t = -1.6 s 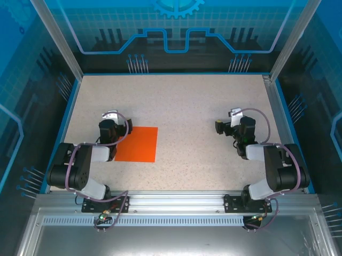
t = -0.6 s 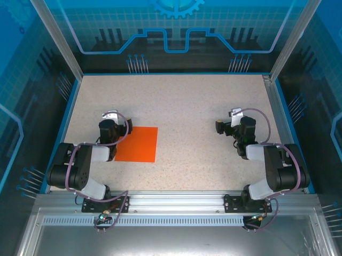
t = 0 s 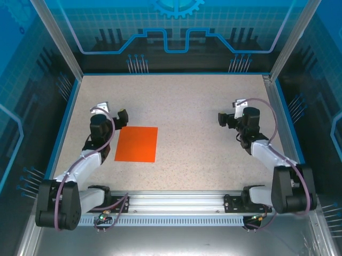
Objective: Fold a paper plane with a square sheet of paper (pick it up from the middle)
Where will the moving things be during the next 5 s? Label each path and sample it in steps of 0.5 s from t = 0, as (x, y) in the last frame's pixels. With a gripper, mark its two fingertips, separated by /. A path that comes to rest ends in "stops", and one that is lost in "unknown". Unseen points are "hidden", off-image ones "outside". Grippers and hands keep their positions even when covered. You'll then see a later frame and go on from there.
orange square paper sheet: (137, 144) (137, 144) (141, 143) (158, 140) (166, 140) (166, 140) (182, 137) (190, 137) stops
robot's left gripper: (103, 114)/(122, 111) (127, 128)/(141, 120) (136, 146)/(150, 138) (162, 141)/(174, 133) (140, 127)/(153, 117) (127, 133)/(140, 122) (138, 132)/(151, 124) (153, 132)/(167, 126) (154, 131)/(168, 125) (154, 130)/(168, 125) (151, 127)/(165, 122)
robot's right gripper: (222, 113)/(241, 111) (216, 121)/(231, 124) (206, 125)/(219, 129) (206, 130)/(220, 135) (185, 135)/(195, 138) (165, 140)/(175, 142) (182, 138)/(192, 139) (189, 135)/(199, 135) (189, 136)/(199, 135) (187, 136)/(197, 133) (186, 125)/(204, 122)

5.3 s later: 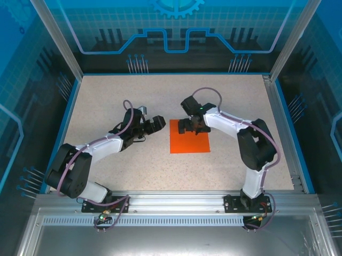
robot's right gripper: (183, 130)/(201, 129) (181, 133)/(199, 132) (181, 135)/(199, 134) (181, 136)/(198, 135) (182, 136)/(197, 135) (182, 135)/(199, 134) (182, 136)/(199, 135) (183, 135)/(198, 134) stops

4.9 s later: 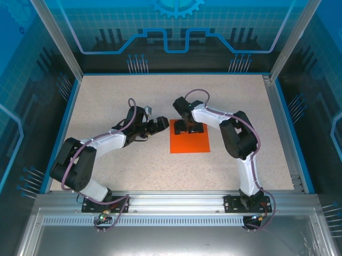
orange square paper sheet: (189, 136) (189, 137) (189, 137) (189, 137) (189, 137) (188, 135) (188, 135) (188, 137) (187, 135) (185, 132) (184, 131)
robot's right gripper: (180, 133)/(196, 132) (181, 135)/(198, 133) (181, 135)/(197, 134) (182, 135)/(195, 134) (180, 136)/(198, 134) (182, 137)/(197, 135) (180, 136)/(197, 135) (179, 138)/(197, 136) (180, 138)/(195, 137) (184, 137)/(191, 137) (179, 127)/(184, 128)

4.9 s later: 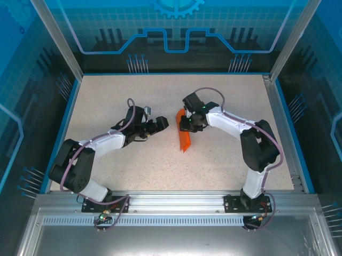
orange square paper sheet: (184, 130) (183, 132) (182, 135) (184, 135) (186, 135) (187, 136) (189, 137) (190, 137) stops
robot's left gripper: (154, 130)/(167, 124) (158, 131)/(168, 123) (168, 135)/(176, 129) (174, 137)/(181, 132) (181, 136)/(181, 135) (182, 138)/(182, 138) (184, 138)/(185, 137) (193, 137)/(193, 136) (188, 141)/(189, 141) (186, 142)/(188, 141) (177, 137)/(183, 134)
robot's right gripper: (182, 129)/(186, 130) (180, 132)/(185, 135) (183, 133)/(191, 138) (187, 133)/(195, 138) (188, 132)/(197, 137) (189, 134)/(198, 139) (192, 134)/(200, 139) (197, 134)/(205, 140) (196, 136)/(203, 140) (195, 138)/(201, 141) (194, 139)/(201, 142)

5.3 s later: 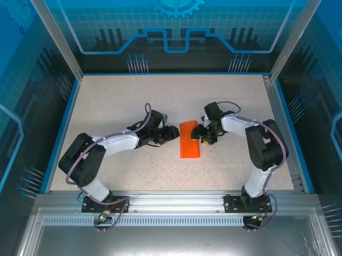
robot's left gripper: (172, 138)/(178, 135) (170, 136)/(176, 133) (169, 136)/(176, 133) (169, 136)/(176, 133) (171, 136)/(175, 134) (181, 135)/(181, 134) (182, 138)/(182, 138) (183, 140)/(183, 140) (183, 140)/(183, 140) (182, 140)/(183, 140) (176, 129)/(179, 127)

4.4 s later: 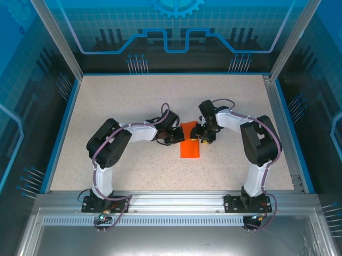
robot's left gripper: (183, 140)/(183, 140) (178, 129)/(182, 128) (172, 132)/(176, 131) (173, 134)/(177, 133) (174, 135)/(177, 134) (174, 135)/(177, 134) (174, 135)/(177, 134) (182, 135)/(182, 135) (183, 138)/(183, 138) stops
robot's right gripper: (193, 140)/(202, 142) (193, 140)/(202, 143) (193, 141)/(202, 143) (193, 140)/(202, 143) (193, 140)/(203, 143) (193, 140)/(203, 143) (193, 141)/(203, 143) (193, 141)/(203, 143) (193, 141)/(203, 143) (192, 140)/(202, 143) (195, 129)/(200, 131)

